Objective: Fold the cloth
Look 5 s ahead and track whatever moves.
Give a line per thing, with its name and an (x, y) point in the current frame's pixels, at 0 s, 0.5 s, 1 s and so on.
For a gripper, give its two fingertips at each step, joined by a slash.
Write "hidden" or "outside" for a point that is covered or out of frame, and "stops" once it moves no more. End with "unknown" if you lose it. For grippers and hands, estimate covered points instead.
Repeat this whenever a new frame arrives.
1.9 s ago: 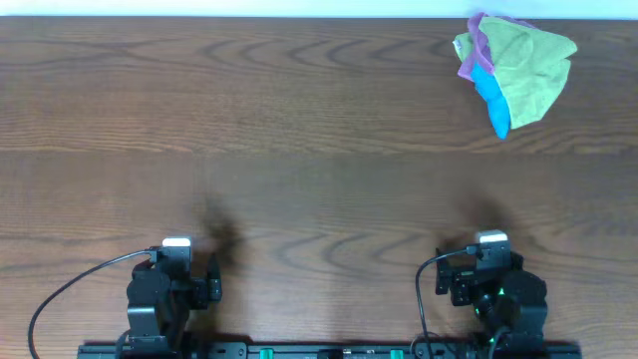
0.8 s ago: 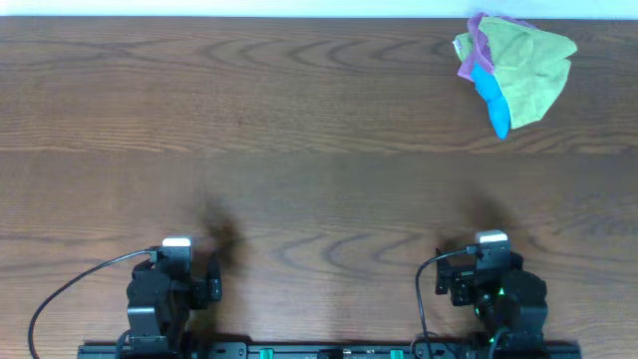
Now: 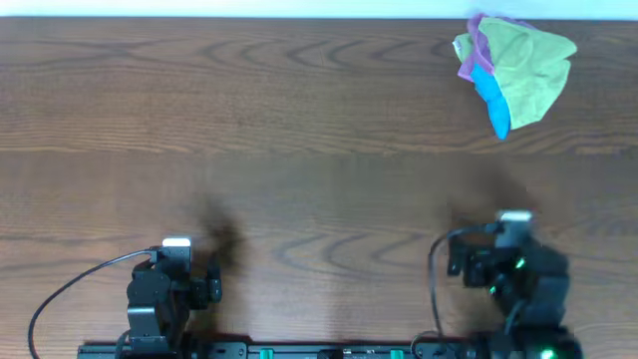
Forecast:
light green cloth: (528, 67) (528, 67) (528, 67) (528, 67) (528, 67) (528, 67) (533, 66) (427, 114) (332, 154) (251, 162) (316, 179)
robot's right gripper: (452, 233)/(504, 234) (519, 91)/(582, 103) (514, 66)/(566, 78) (528, 37)/(577, 48) (508, 47)/(545, 56) (526, 54)/(526, 54) (530, 40)/(530, 40) (449, 72)/(449, 72) (315, 133)/(315, 133) (271, 131)/(271, 131) (418, 100)/(464, 92)

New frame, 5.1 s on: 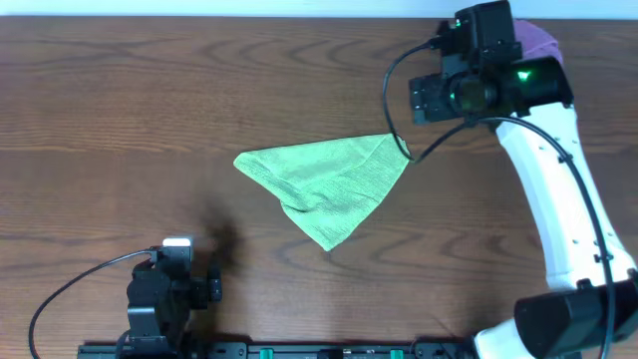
light green cloth: (329, 182) (329, 182) (329, 182) (329, 182) (329, 182) (327, 180) (324, 175) (330, 156) (335, 144) (338, 142) (340, 141)
robot's left gripper: (166, 252)/(215, 254) (166, 252)/(215, 254) (166, 252)/(215, 254) (166, 252)/(215, 254) (166, 252)/(215, 254) (166, 252)/(215, 254) (166, 252)/(215, 254) (167, 252)/(215, 255) (167, 252)/(216, 255) (189, 245)/(234, 252) (200, 245)/(243, 255)
robot's right gripper: (409, 102)/(454, 94) (367, 134)/(404, 125) (311, 180)/(342, 151) (302, 188)/(326, 159) (287, 200)/(304, 173) (292, 179)/(297, 172) (295, 142)/(295, 142) (317, 84)/(317, 84) (336, 69)/(364, 47) (358, 72)/(393, 47) (312, 108)/(350, 84)

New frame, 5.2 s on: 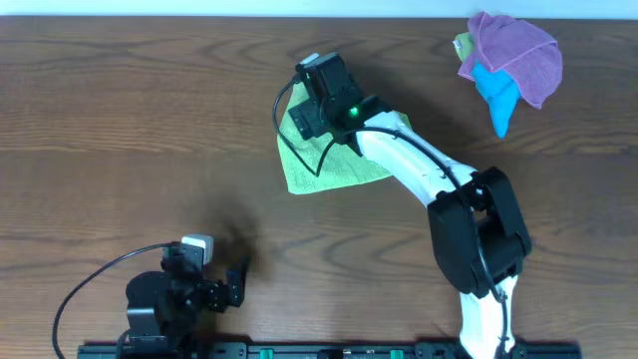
robot's left gripper: (206, 245)/(248, 257) (196, 221)/(240, 225) (230, 170)/(260, 151) (273, 173)/(295, 145) (293, 182)/(312, 156) (308, 171)/(308, 171) (296, 172)/(297, 171) (296, 173)/(297, 172) (296, 173)/(297, 172) (286, 159)/(286, 159) (276, 124)/(276, 123)
robot's right gripper: (297, 114)/(335, 93) (306, 94)/(346, 81) (361, 102)/(400, 103) (381, 106)/(418, 112) (381, 111)/(418, 117) (387, 115)/(426, 118) (385, 151)/(418, 155) (388, 153)/(418, 159) (399, 156)/(401, 157) (390, 144)/(390, 144) (386, 123)/(386, 123)

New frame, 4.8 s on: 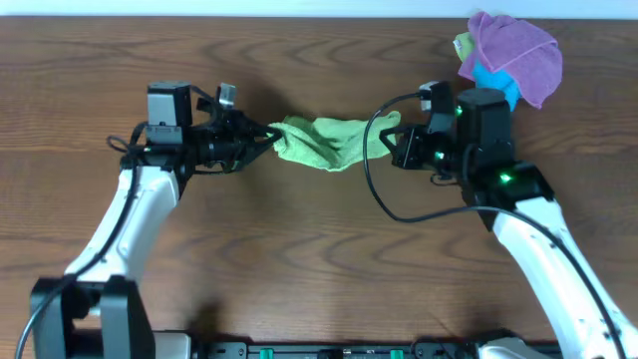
light green cloth: (334, 141) (335, 137) (323, 106) (326, 95) (329, 84) (325, 121) (322, 153) (321, 157) (322, 156) (322, 154) (323, 142)
robot's left gripper: (279, 135)/(280, 135) (271, 105)/(272, 104) (264, 80)/(264, 79) (265, 33)/(265, 33) (270, 81)/(270, 81) (269, 136)/(269, 136) (267, 201)/(268, 201) (267, 224)/(268, 224) (269, 224)/(270, 223) (276, 179)/(276, 178) (270, 134)/(270, 134)
robot's right gripper: (382, 133)/(382, 133) (392, 119)/(392, 119) (387, 82)/(387, 82) (388, 46)/(388, 46) (388, 69)/(388, 69) (384, 130)/(384, 130) (375, 171)/(375, 171) (380, 202)/(380, 202) (379, 205)/(379, 205) (381, 161)/(381, 161) (384, 135)/(384, 135)

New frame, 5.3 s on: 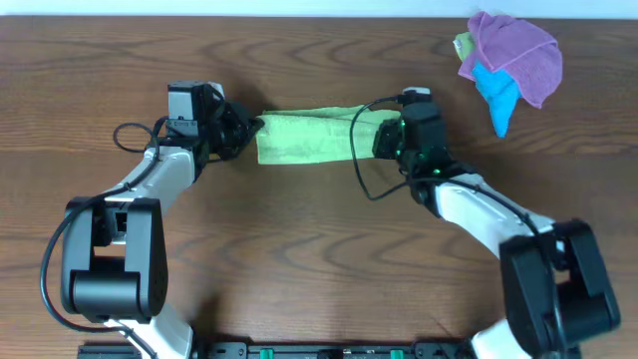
robot's left gripper: (261, 122)/(261, 121) (263, 116)/(263, 116) (264, 122)/(264, 121) (253, 125)/(272, 106) (240, 127)/(260, 107) (266, 120)/(271, 116) (261, 134)/(262, 133) stops
robot's right gripper: (385, 122)/(385, 122) (379, 113)/(379, 113) (377, 117)/(377, 117) (369, 124)/(390, 125) (375, 120)/(400, 123) (373, 134)/(398, 146) (383, 133)/(406, 147) (378, 146)/(398, 163) (372, 134)/(387, 151) (368, 121)/(379, 134) (377, 128)/(379, 130)

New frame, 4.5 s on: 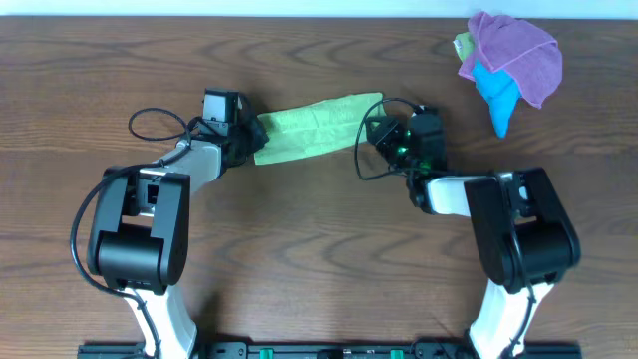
light green cloth: (318, 129) (321, 127) (320, 127) (309, 128) (295, 130) (287, 132) (282, 132) stops
robot's left gripper: (263, 134)/(263, 134) (263, 135)/(264, 134) (263, 135)/(264, 134) (263, 135)/(264, 134) (264, 134)/(265, 133) (264, 133)/(264, 132) (239, 123)/(240, 123) (217, 123)/(218, 123) (217, 123)/(217, 123) (217, 123)/(218, 123) (199, 119)/(214, 109)
robot's right gripper: (368, 121)/(379, 134) (377, 128)/(379, 130) (378, 131)/(378, 131) (352, 116)/(352, 116) (314, 111)/(314, 111) (300, 120)/(300, 120) (277, 118)/(277, 118) (265, 138)/(265, 138) (259, 149)/(260, 149) (238, 177)/(255, 167) (253, 143)/(282, 129)

